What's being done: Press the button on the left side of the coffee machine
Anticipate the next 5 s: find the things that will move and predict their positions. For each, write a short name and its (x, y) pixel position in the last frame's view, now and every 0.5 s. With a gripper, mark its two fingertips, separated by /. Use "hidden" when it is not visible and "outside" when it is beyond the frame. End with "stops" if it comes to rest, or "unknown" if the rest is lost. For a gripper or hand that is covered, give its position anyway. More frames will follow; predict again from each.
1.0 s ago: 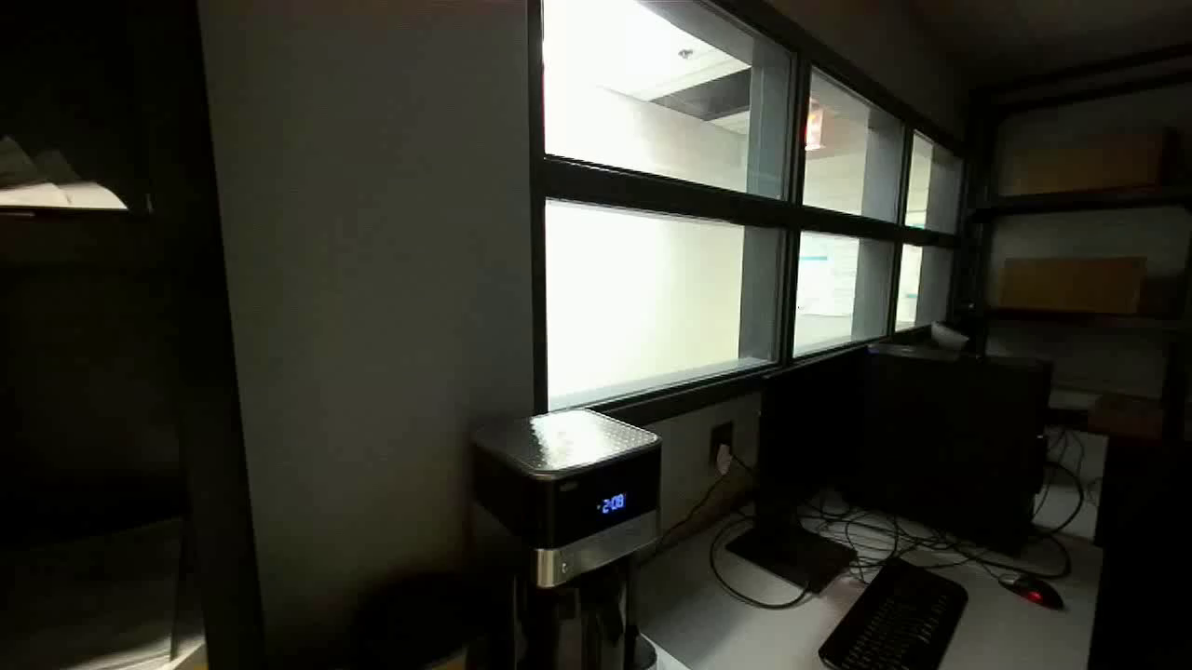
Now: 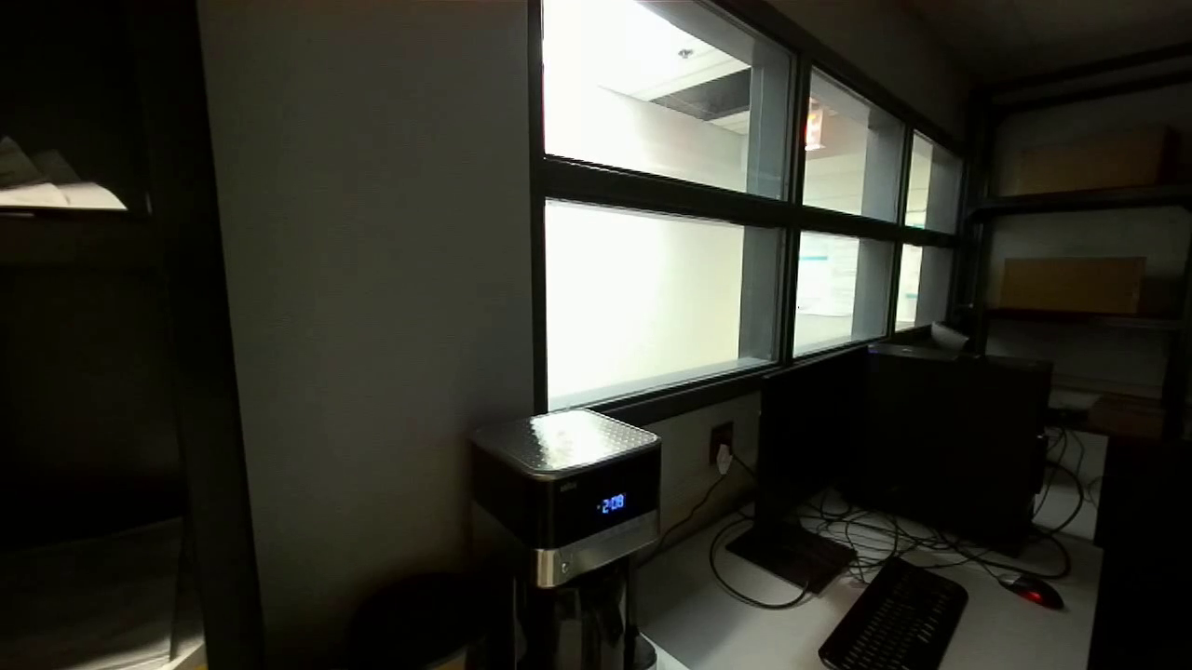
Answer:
gripper: outside outside (1160, 463)/outside (1005, 474)/(1049, 549) (875, 469)/(911, 551) (785, 480)/(812, 548) (720, 527)/(728, 549) (668, 555)/(668, 556) (629, 565)/(629, 567) (606, 574)/(606, 575) (588, 569)/(589, 570)

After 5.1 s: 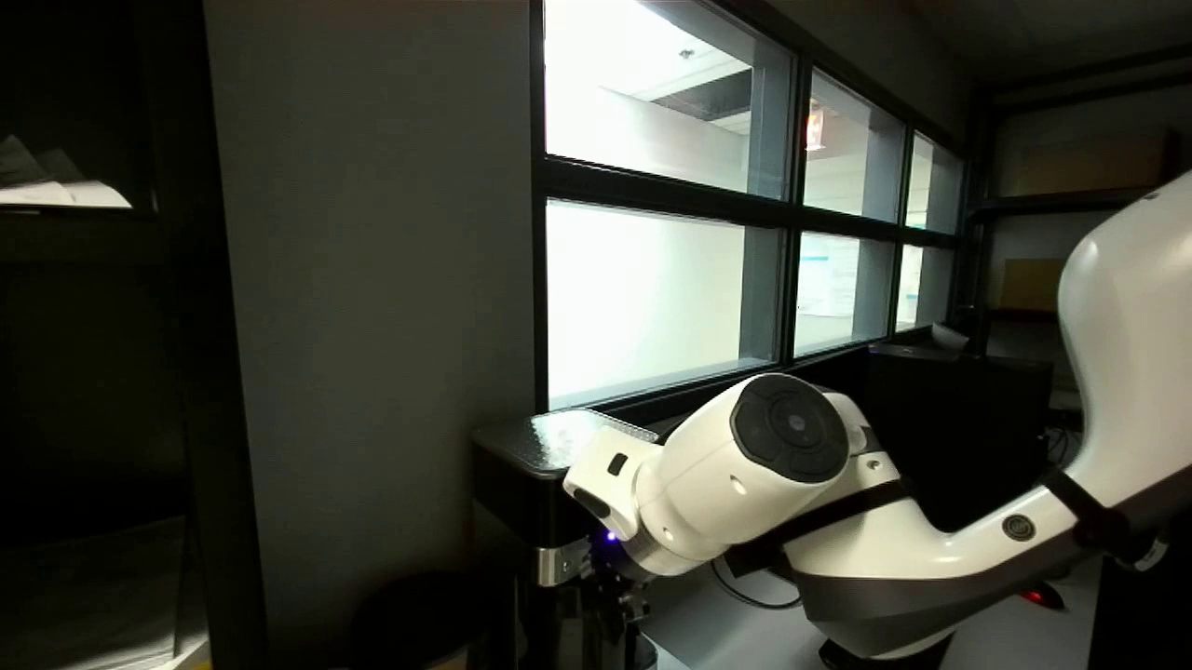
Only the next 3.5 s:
gripper: (586, 569)/(586, 570) (573, 569)/(573, 570) (567, 569)/(568, 570) stops

